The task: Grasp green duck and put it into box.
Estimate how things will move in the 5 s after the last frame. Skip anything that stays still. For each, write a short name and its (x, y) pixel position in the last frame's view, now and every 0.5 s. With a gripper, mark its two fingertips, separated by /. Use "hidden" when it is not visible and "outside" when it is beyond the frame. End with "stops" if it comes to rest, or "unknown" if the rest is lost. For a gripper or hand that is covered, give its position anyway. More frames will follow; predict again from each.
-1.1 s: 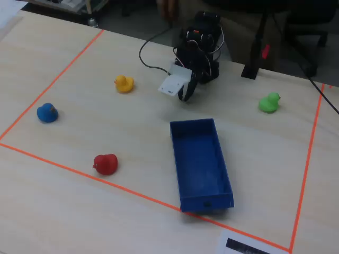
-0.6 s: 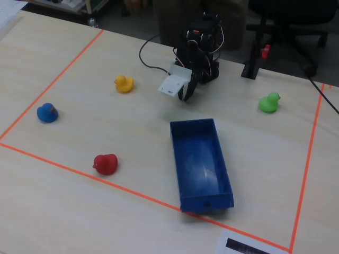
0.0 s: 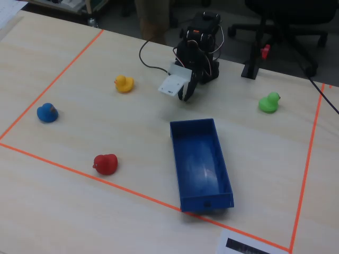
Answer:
green rubber duck: (269, 103) (269, 103) (269, 103) (269, 103) (269, 103) (269, 103) (269, 103) (269, 103) (269, 103) (269, 103) (260, 104)
gripper: (182, 101)/(182, 102) (182, 101)/(182, 102) (182, 101)/(182, 102) (182, 102)/(183, 102) (185, 84)/(185, 84) (223, 73)/(240, 74) (253, 82)/(275, 82) (262, 92)/(284, 90) (263, 96)/(283, 95) (264, 100)/(285, 98) (264, 104)/(268, 104)

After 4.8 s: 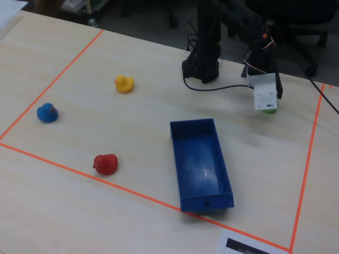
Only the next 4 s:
green rubber duck: (269, 104) (247, 105) (185, 123) (198, 138) (198, 142) stops
gripper: (263, 103)/(278, 102) (249, 104)/(252, 104) (186, 120)/(188, 121) (196, 126)/(206, 130) (185, 98)/(188, 98) (178, 74)/(178, 74) (178, 94)/(178, 94) (176, 99)/(176, 99) (176, 99)/(176, 99)

